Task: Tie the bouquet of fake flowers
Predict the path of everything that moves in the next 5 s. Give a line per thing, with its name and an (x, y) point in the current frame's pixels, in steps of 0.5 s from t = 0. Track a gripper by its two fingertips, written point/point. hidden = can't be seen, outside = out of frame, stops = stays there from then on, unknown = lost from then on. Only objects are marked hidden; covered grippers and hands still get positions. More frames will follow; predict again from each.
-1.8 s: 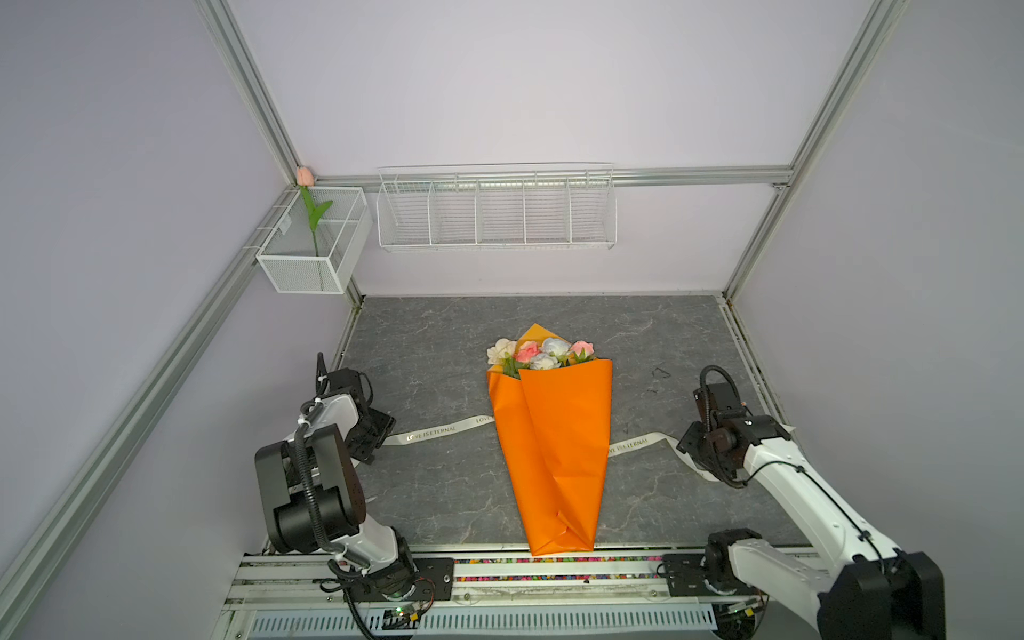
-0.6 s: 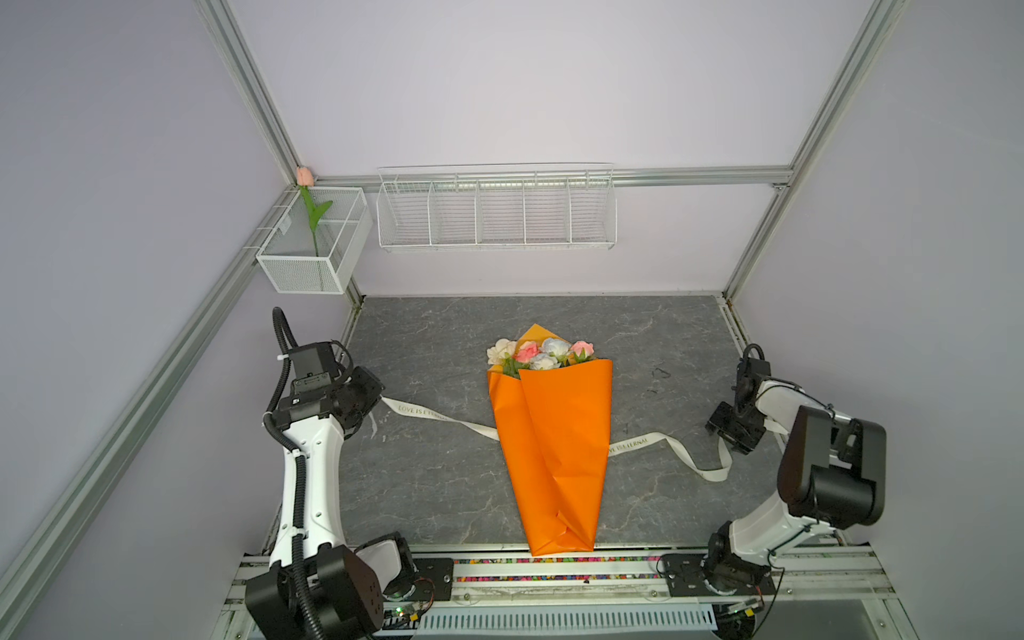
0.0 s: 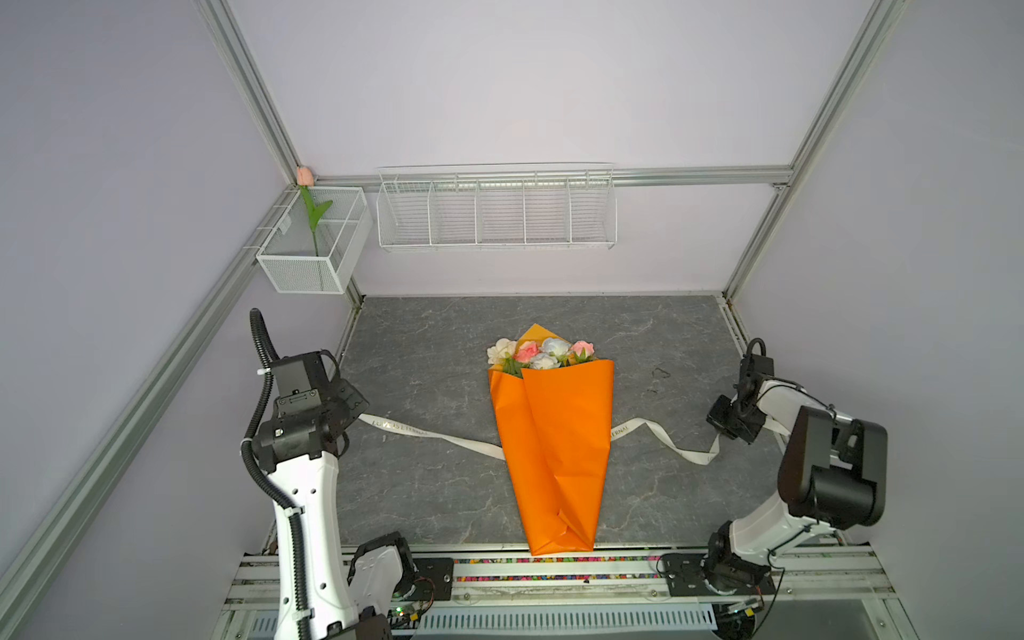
cream ribbon: (547, 442) (570, 429) (555, 405) (555, 411) (554, 422) (556, 426) (554, 426) (548, 424) (546, 428) stops
robot's left gripper: (344, 405)/(345, 404) (470, 390)/(472, 390) (536, 374)/(537, 375) (527, 358)/(528, 358) (539, 374)/(540, 374) (551, 389)/(553, 389) (561, 386)/(562, 386) (554, 388)/(570, 389) (548, 412)/(560, 413) (546, 427)/(563, 430) (550, 428)/(569, 430)
robot's right gripper: (719, 431)/(720, 431) (676, 378)/(676, 378) (560, 380)/(561, 380) (537, 383)/(540, 383) (538, 404)/(542, 402) (565, 409)/(579, 406) (546, 413)/(561, 403) (555, 403)/(557, 402) (569, 424)/(572, 424) stops

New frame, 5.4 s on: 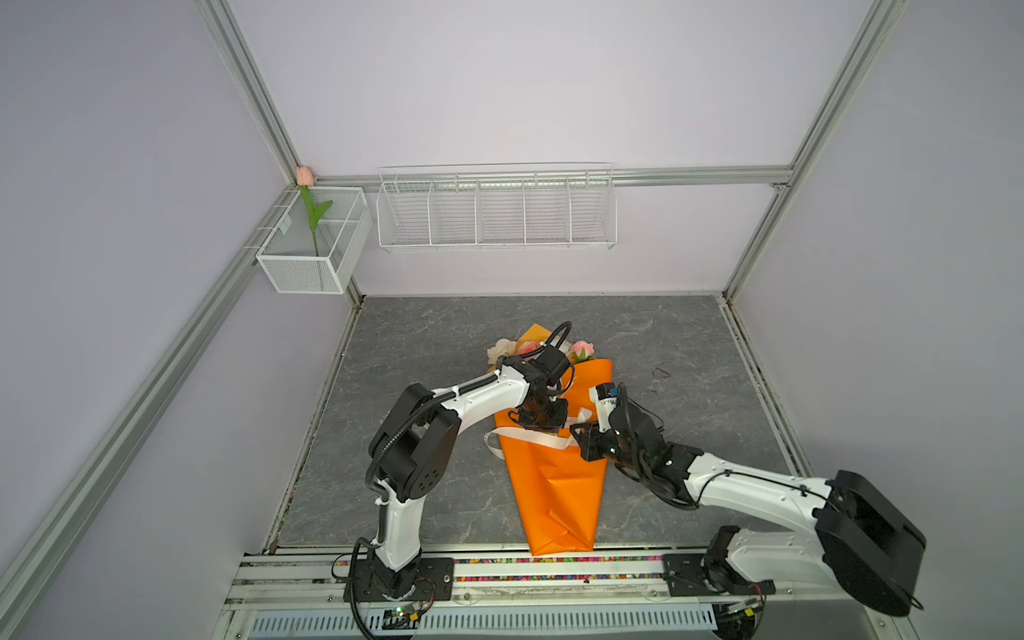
robot's left gripper: (555, 431)/(559, 431) (546, 413)/(547, 413) (527, 403)/(528, 403) (528, 399)/(529, 399) (526, 392)/(529, 392) (506, 418)/(526, 420) (515, 418)/(536, 426) (521, 426)/(526, 428) (526, 414)/(527, 414) stops
robot's right gripper: (570, 428)/(573, 428) (571, 410)/(575, 409) (543, 395)/(549, 394) (528, 390)/(531, 389) (542, 418)/(551, 416) (572, 418)/(583, 415) (572, 420)/(583, 418) (570, 421)/(581, 419) (561, 420)/(573, 417) (566, 425)/(578, 415) (550, 415)/(558, 396)

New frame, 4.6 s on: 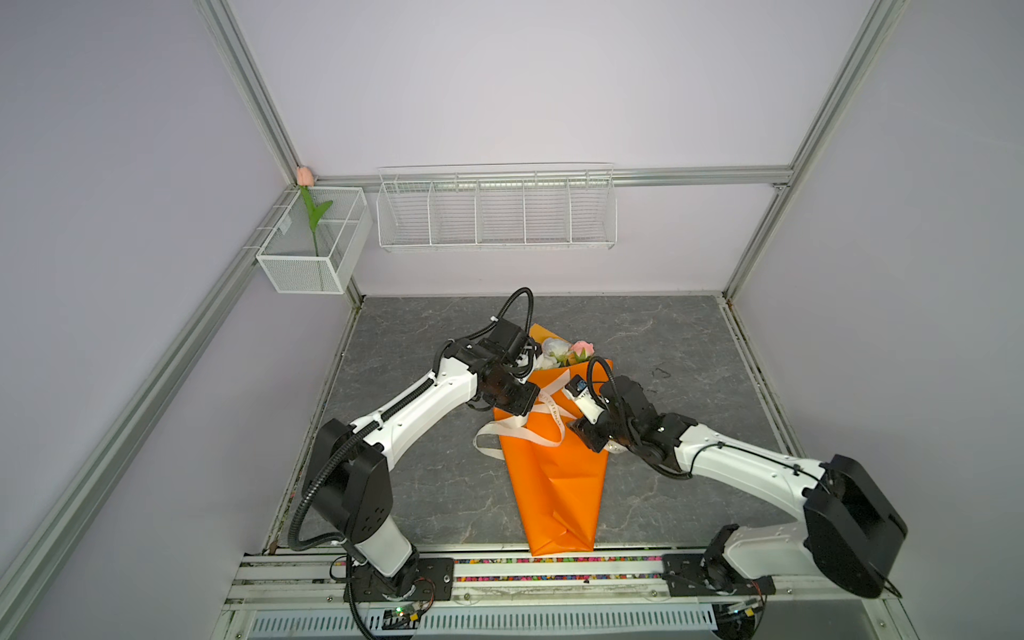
robot's left gripper: (530, 408)/(531, 409) (531, 408)/(532, 409) (532, 408)/(533, 408) (519, 430)/(538, 437) (532, 430)/(538, 432) (534, 429)/(535, 429) (531, 426)/(532, 427) (510, 430)/(531, 437) (513, 437)/(529, 442) (521, 430)/(522, 430) (519, 416)/(520, 416)
robot's right gripper: (568, 424)/(580, 409) (551, 415)/(558, 396) (549, 421)/(555, 401) (555, 420)/(562, 400) (555, 424)/(565, 406) (549, 431)/(559, 413) (551, 430)/(556, 422) (548, 421)/(548, 420) (548, 421)/(548, 420) (549, 419)/(550, 418) (549, 400)/(550, 398)

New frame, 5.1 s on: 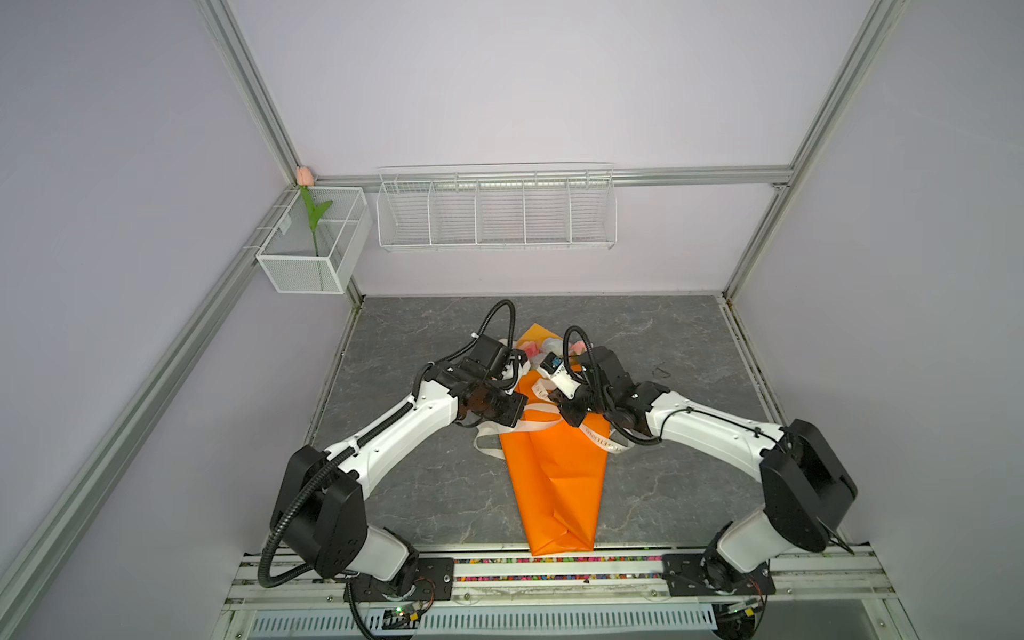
robot's left gripper: (520, 414)/(522, 414) (510, 392)/(511, 393) (508, 380)/(509, 381) (501, 388)/(502, 389) (502, 388)/(504, 388) (504, 388)/(505, 389) (505, 388)/(506, 389) (505, 388)/(506, 389) (499, 377)/(501, 377) (495, 380)/(517, 384) (517, 402)/(539, 407)
robot's right gripper: (549, 397)/(550, 397) (550, 396)/(551, 394) (543, 419)/(543, 418) (552, 431)/(557, 423) (566, 466)/(573, 427) (561, 458)/(562, 420) (551, 431)/(555, 397) (552, 412)/(553, 410) (551, 405)/(551, 404) (546, 417)/(546, 416) (552, 411)/(553, 411)

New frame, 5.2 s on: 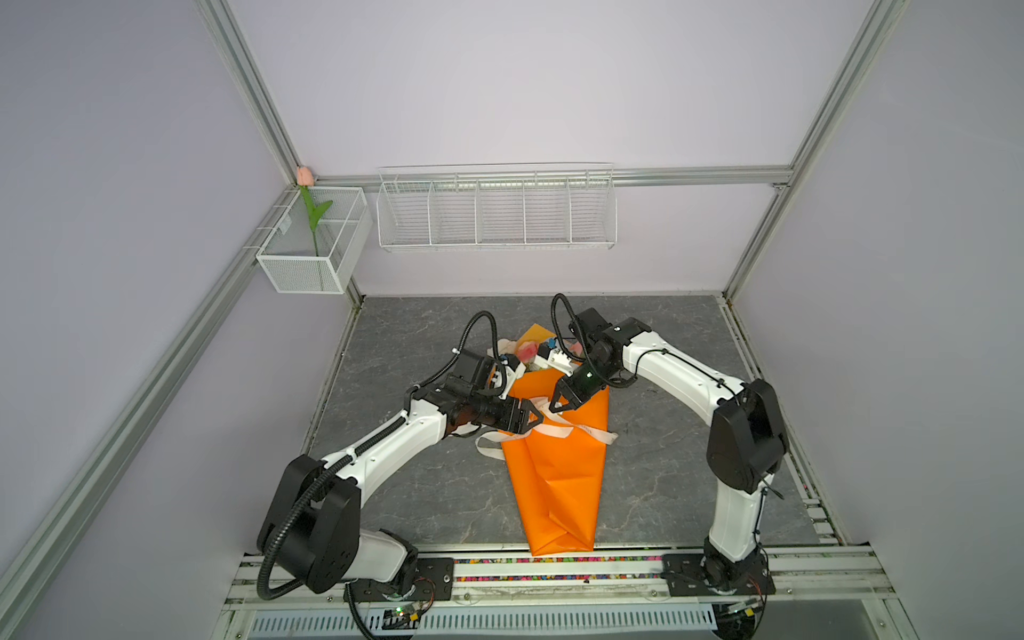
robot's left gripper: (518, 413)/(542, 419) (531, 412)/(548, 418) (543, 410)/(546, 411) stops
robot's right gripper: (552, 411)/(552, 410) (552, 408)/(553, 407) (553, 409)/(553, 408) (559, 401)/(568, 394) (576, 428)/(586, 423) (560, 460)/(574, 458) (565, 458)/(569, 457) (574, 462)/(575, 461) (556, 462)/(574, 457) (556, 457)/(561, 455) (565, 467)/(566, 467)

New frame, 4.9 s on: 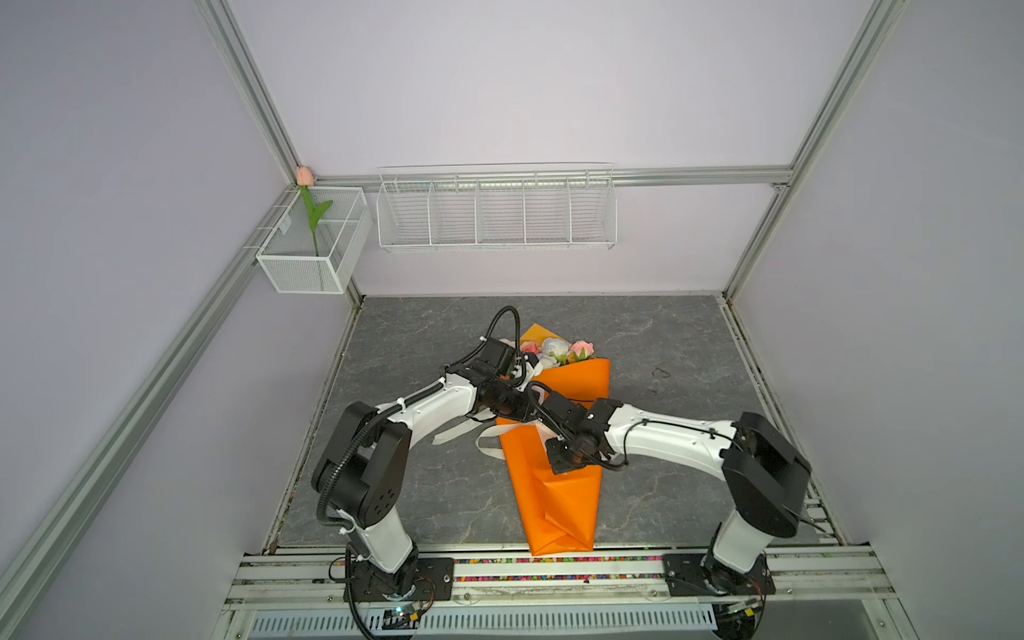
cream ribbon: (528, 427) (531, 431) (535, 433) (536, 432) (538, 430) (539, 430) (539, 430) (539, 432) (544, 438) (552, 440) (557, 440)
robot's left gripper: (543, 415)/(544, 415) (538, 417)/(551, 419) (495, 412)/(530, 416) (472, 427)/(501, 408) (489, 416)/(506, 397) (501, 403)/(502, 402) (499, 403)/(499, 402) (495, 405)/(496, 404) (484, 395)/(485, 395) (444, 419)/(445, 419) (412, 438)/(413, 437)
robot's right gripper: (561, 462)/(562, 462) (590, 478)/(591, 478) (619, 479)/(620, 479) (618, 478)/(620, 478) (617, 477)/(619, 477) (595, 485)/(617, 484) (596, 484)/(603, 483) (603, 487)/(604, 487) (629, 484)/(630, 484) (690, 455)/(691, 455) (718, 441)/(719, 442)

